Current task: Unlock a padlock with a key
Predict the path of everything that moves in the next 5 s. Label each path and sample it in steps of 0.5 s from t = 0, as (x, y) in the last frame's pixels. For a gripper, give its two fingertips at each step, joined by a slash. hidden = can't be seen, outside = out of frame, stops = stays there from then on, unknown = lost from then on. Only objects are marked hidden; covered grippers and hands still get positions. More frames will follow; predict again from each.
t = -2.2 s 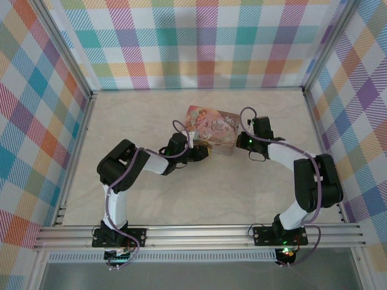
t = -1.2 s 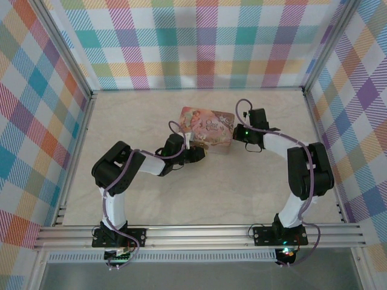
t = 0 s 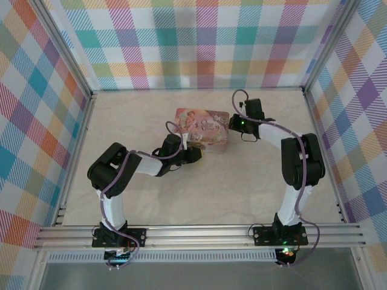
small padlock: (201, 152) (201, 151) (203, 150) (204, 148) (206, 146) (208, 144) (208, 142) stops
small metal key: hidden hidden hidden (233, 141) (232, 148) (230, 154) (225, 158) (220, 154) (214, 151) (213, 148) (213, 148)
robot's left gripper: (200, 151)/(201, 151) (201, 151)/(202, 151) (203, 150)/(204, 150) (204, 151)/(205, 151) (205, 150)/(206, 150) (208, 143)/(209, 143) (208, 143)/(209, 142) stops
robot's right gripper: (231, 121)/(232, 121) (226, 118)/(227, 118) (236, 129)/(236, 129) (236, 138)/(236, 138) (235, 145)/(236, 145) (235, 152)/(235, 152) (228, 154)/(228, 154) (222, 151)/(222, 151) (217, 147)/(217, 147) stops

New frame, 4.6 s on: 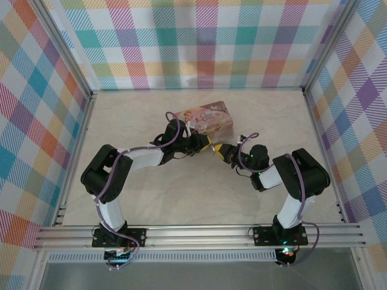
small metal key: (213, 148) (213, 147) (213, 147) (213, 147) (212, 146) (212, 145) (211, 143) (209, 141) (208, 139) (209, 144) (210, 153)
robot's right gripper: (217, 145)/(217, 145) (216, 145)/(216, 145) (216, 143)/(216, 144) (216, 143)/(216, 143) (215, 143)/(215, 143) (215, 142)/(215, 142) (215, 140)/(215, 141) (213, 140)/(213, 140) (211, 136)/(211, 136) (212, 140)/(212, 142) (220, 151)/(221, 155)

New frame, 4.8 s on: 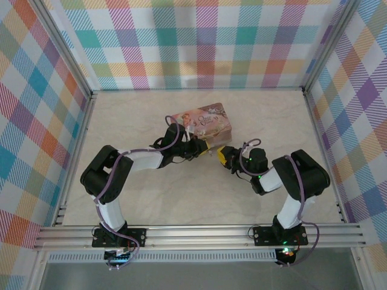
pink illustrated tin box: (203, 127) (203, 131) (203, 134) stops
small padlock: (209, 146) (207, 149) (206, 151) (206, 151) (205, 151) (204, 151) (204, 151) (203, 152) (201, 156) (201, 156) hidden
robot's left gripper: (208, 146)/(209, 146) (206, 150)/(206, 150) (205, 151)/(206, 151) (206, 151)/(207, 151) (206, 151)/(207, 151) (206, 151)/(207, 150) (206, 150)/(207, 150) (206, 150)/(207, 150) (200, 158)/(205, 155) (192, 155)/(198, 152) (169, 147)/(177, 142)
robot's right gripper: (219, 148)/(219, 151) (222, 155)/(225, 158) (220, 162)/(224, 163) (209, 161)/(216, 160) (205, 157)/(212, 155) (205, 156)/(211, 154) (206, 155)/(209, 153) (207, 154)/(208, 154) (208, 165)/(208, 165) stops

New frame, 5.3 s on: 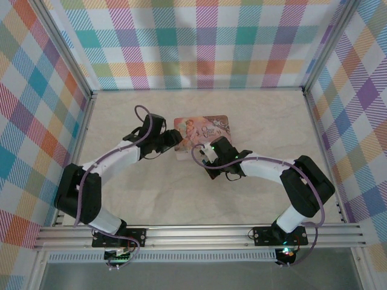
robot's left gripper: (169, 141)/(178, 136) (171, 139)/(180, 134) (172, 137)/(180, 133) (172, 136)/(180, 132) (173, 136)/(180, 131) (169, 141)/(177, 136) (169, 145)/(176, 140) (168, 150)/(176, 145) (157, 153)/(173, 144) (149, 149)/(168, 141) (148, 148)/(166, 140)
robot's right gripper: (207, 165)/(207, 165) (207, 165)/(207, 165) (206, 163)/(206, 163) (205, 162)/(205, 161) (200, 161)/(200, 161) (198, 158)/(198, 157) (203, 158)/(203, 157) (221, 146)/(221, 146) (252, 142)/(252, 142) (256, 146)/(257, 146) (256, 147)/(256, 147)

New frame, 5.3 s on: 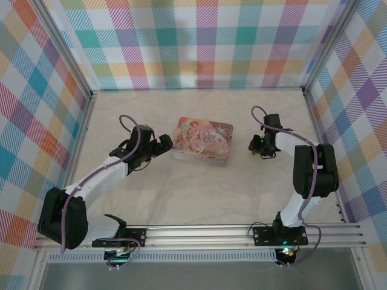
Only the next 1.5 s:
robot's left gripper: (147, 148)/(166, 140) (143, 147)/(163, 139) (119, 141)/(141, 134) (109, 148)/(130, 141)
robot's right gripper: (254, 147)/(258, 149) (256, 136)/(271, 142) (266, 137)/(287, 143) (266, 141)/(287, 145)

